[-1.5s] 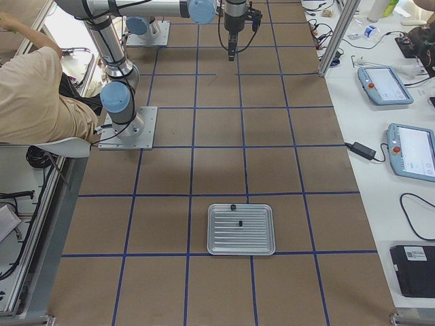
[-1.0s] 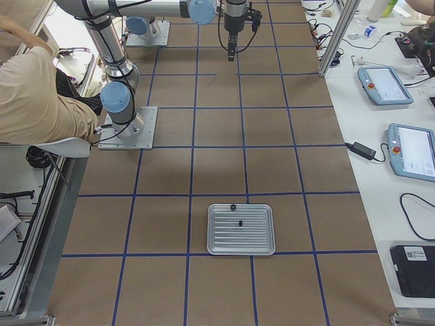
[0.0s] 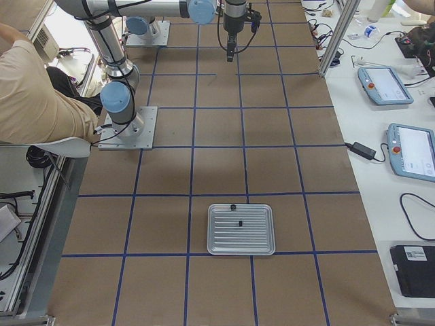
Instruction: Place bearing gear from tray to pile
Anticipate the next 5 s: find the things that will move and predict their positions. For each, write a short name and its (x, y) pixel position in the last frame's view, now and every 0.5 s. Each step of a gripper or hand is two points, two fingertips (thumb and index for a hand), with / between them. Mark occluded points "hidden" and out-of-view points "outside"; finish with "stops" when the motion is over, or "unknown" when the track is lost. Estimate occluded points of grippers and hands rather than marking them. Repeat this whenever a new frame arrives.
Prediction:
hand on the right: outside outside outside outside outside outside outside outside (49, 24)/(45, 20) (41, 26)/(37, 22) (26, 28)/(23, 23)
robot's right gripper: (231, 47)/(230, 61) (232, 49)/(230, 63) (238, 68)/(233, 82) (242, 93)/(240, 109) (246, 128)/(250, 146) (245, 158)/(254, 177) (240, 181)/(254, 199) (243, 200)/(260, 217) (239, 207)/(256, 223) (235, 211)/(251, 226) (232, 214)/(247, 229)

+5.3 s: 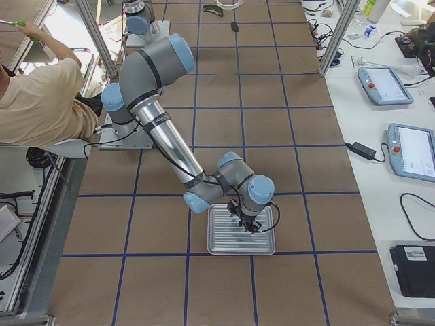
small black bearing gear: (241, 223) (241, 223) (241, 221) (248, 188) (256, 155) (256, 115) (249, 86) (241, 74) (231, 68) (227, 66) (225, 67)
hand on the left: outside outside outside outside (57, 75)/(60, 71) (45, 69)/(45, 63) (34, 64)/(32, 57) stops
hand on the right: (19, 29)/(16, 23) (11, 32)/(8, 26) (4, 35)/(2, 30) (29, 42)/(29, 36) (53, 49)/(56, 43) (62, 55)/(66, 48) (61, 58)/(64, 52) (61, 59)/(64, 54) stops
robot's right gripper: (233, 216)/(246, 230) (236, 220)/(243, 227) (236, 223)/(239, 227) (241, 204)/(245, 209) (254, 160)/(257, 164) (257, 110)/(258, 114) (250, 77)/(250, 80) (239, 69)/(238, 72) (229, 65)/(229, 68) (225, 63)/(224, 66) (228, 58)/(226, 67)

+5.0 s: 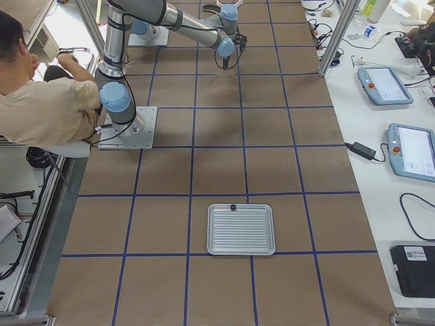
small black bearing gear: (225, 67) hidden hidden hidden (225, 67) (225, 67) (225, 67) (225, 66) (226, 51) (227, 38) (225, 30)
hand on the left: (35, 62)/(33, 56) (36, 62)/(35, 55) (37, 62)/(37, 55) (38, 62)/(39, 55) (38, 64)/(39, 57) outside outside outside outside (55, 66)/(60, 69) (56, 66)/(61, 69)
robot's left gripper: outside outside (224, 4)/(224, 13) (221, 30)/(223, 40) (221, 50)/(223, 59) (223, 59)/(225, 67) (223, 63)/(225, 70) (224, 65)/(225, 67) (230, 55)/(230, 56) (226, 35)/(226, 36) (222, 20)/(222, 22)
robot's right gripper: (228, 58)/(226, 67) (234, 61)/(232, 73) (242, 79)/(242, 92) (243, 105)/(249, 121) (236, 133)/(248, 148) (231, 158)/(246, 173) (229, 183)/(247, 197) (233, 198)/(251, 210) (231, 201)/(248, 211) (230, 203)/(245, 212) (228, 205)/(242, 213)

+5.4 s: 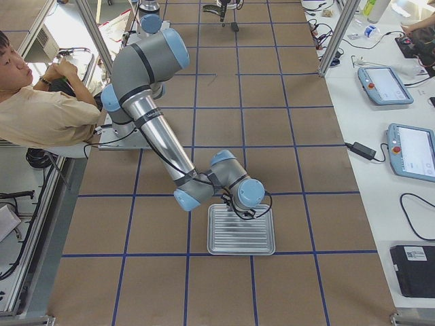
round black bearing gear: (233, 207) (232, 208) (231, 207) (237, 183) (243, 158) (243, 133) (240, 107) (237, 80) (231, 67) (224, 65) (226, 66)
hand on the left: (56, 67)/(62, 69) (57, 66)/(62, 68) (57, 66)/(63, 67) (57, 64)/(63, 64) (58, 63)/(64, 62) (57, 59)/(63, 58) (55, 55)/(60, 53) (53, 51)/(58, 48) (54, 51)/(60, 48) (59, 54)/(65, 51) (59, 55)/(66, 53)
hand on the right: (54, 66)/(60, 60) (54, 67)/(59, 62) (55, 68)/(60, 64) (72, 76)/(76, 72) (88, 84)/(92, 80) (94, 88)/(99, 84) stops
robot's left gripper: (222, 19)/(221, 20) (222, 15)/(221, 22) (229, 7)/(229, 16) outside outside outside stops
robot's right gripper: (229, 205)/(240, 212) (230, 205)/(237, 209) (228, 208)/(233, 211) (229, 198)/(234, 202) (240, 168)/(244, 172) (246, 120)/(249, 125) (242, 82)/(243, 87) (236, 66)/(236, 69) (228, 62)/(228, 65) (224, 61)/(224, 65) (228, 54)/(228, 66)

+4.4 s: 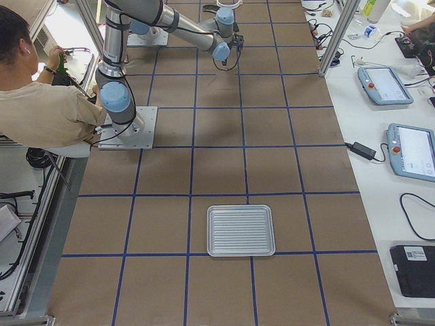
robot's left gripper: outside outside outside outside (229, 6)/(230, 15) (220, 41)/(222, 50) (223, 56)/(224, 65) (226, 61)/(228, 71) (227, 64)/(228, 69) (229, 63)/(229, 65) (228, 47)/(228, 49)
robot's right gripper: (224, 61)/(224, 65) (227, 55)/(226, 66) (233, 57)/(233, 70) (234, 63)/(234, 77) (234, 51)/(234, 66) (231, 56)/(231, 69) (231, 57)/(231, 70) (232, 57)/(232, 70) (232, 56)/(231, 69) (230, 53)/(230, 66) (228, 49)/(228, 62)

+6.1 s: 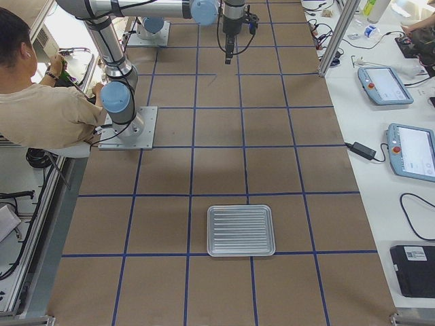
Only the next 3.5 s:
robot's left gripper: (226, 13)/(225, 15) (224, 14)/(224, 15) (226, 12)/(224, 17) (229, 4)/(229, 11) outside stops

